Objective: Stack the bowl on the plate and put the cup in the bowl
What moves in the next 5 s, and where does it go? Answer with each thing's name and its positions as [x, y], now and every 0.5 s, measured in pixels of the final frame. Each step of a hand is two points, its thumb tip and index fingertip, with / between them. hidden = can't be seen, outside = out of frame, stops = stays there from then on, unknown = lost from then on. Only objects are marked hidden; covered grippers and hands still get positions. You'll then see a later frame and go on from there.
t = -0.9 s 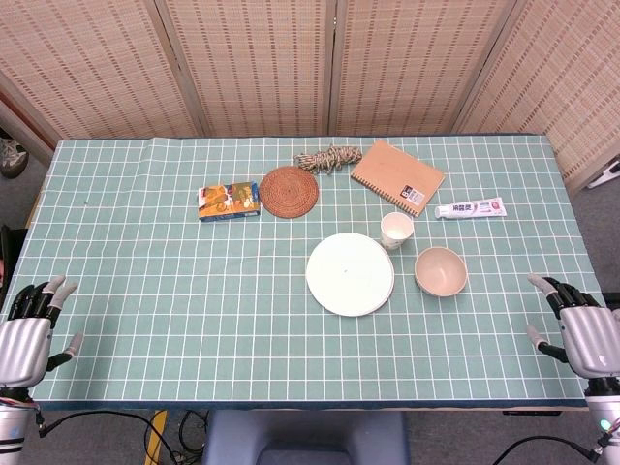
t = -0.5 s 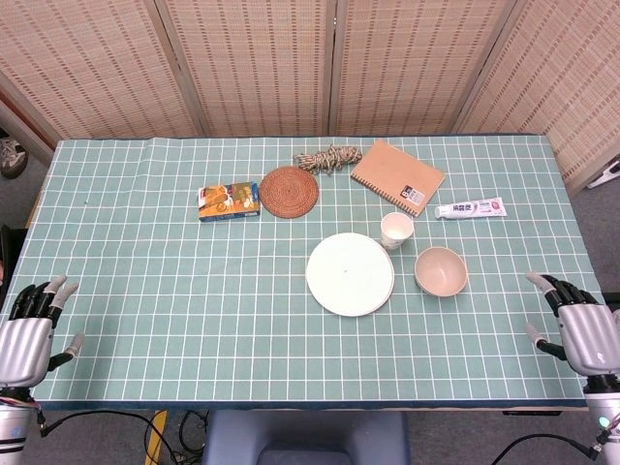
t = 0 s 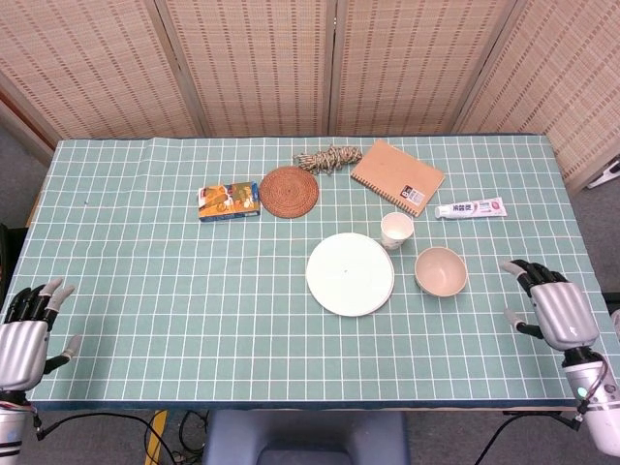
beige bowl: [441, 271] [441, 271] [441, 271] [442, 271] [437, 264] [435, 262] [436, 259] [407, 256] [360, 259] [354, 264] [356, 266]
left hand: [78, 336]/[74, 287] [74, 340]/[70, 291] [73, 339]/[69, 291] [72, 341]/[68, 292] [75, 340]/[71, 291] [75, 340]/[71, 291] [74, 338]/[70, 290] [75, 338]/[71, 289] [69, 340]/[62, 293] stops
right hand: [506, 310]/[501, 265] [473, 304]/[466, 269] [450, 297]/[446, 277] [446, 297]/[442, 281] [451, 297]/[448, 280] [446, 287]/[443, 279] [448, 282]/[446, 276] [424, 280]/[421, 274] [379, 280]/[373, 274] [373, 286]/[361, 275] [382, 294]/[354, 245]

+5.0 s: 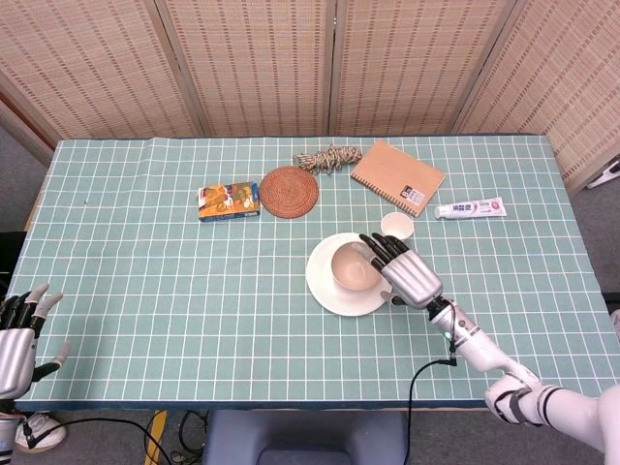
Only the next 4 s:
white paper cup: [396, 231] [396, 231] [396, 231] [395, 232] [392, 233] [386, 228] [360, 253] [353, 259] [356, 262]
right hand: [382, 294]/[354, 245] [419, 261]/[398, 205] [412, 249]/[388, 197] [400, 249]/[381, 201] [396, 246]/[385, 211] [391, 242]/[375, 207] [368, 264]/[347, 234] [362, 271]/[335, 240] [372, 266]/[341, 219]

